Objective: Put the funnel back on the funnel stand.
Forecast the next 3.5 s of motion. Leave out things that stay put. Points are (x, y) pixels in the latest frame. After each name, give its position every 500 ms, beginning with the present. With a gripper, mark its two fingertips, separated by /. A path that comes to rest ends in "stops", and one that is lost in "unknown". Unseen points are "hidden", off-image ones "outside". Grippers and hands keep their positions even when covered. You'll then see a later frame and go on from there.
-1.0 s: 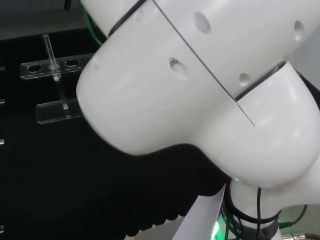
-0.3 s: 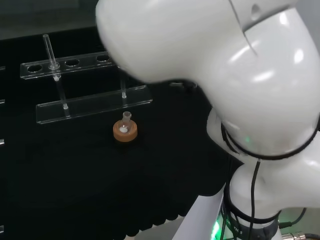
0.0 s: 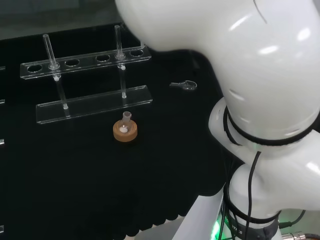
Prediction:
translucent plastic funnel: (142, 30) (139, 32) (136, 34) (136, 34) (138, 38) (137, 43) (138, 53) (138, 53)
robot gripper: (134, 23)/(151, 21) (132, 26)/(149, 23) (129, 29)/(146, 25) (128, 29)/(146, 25) (130, 33)/(148, 30) (130, 38)/(148, 35) (131, 47)/(149, 43) (126, 46)/(150, 41)

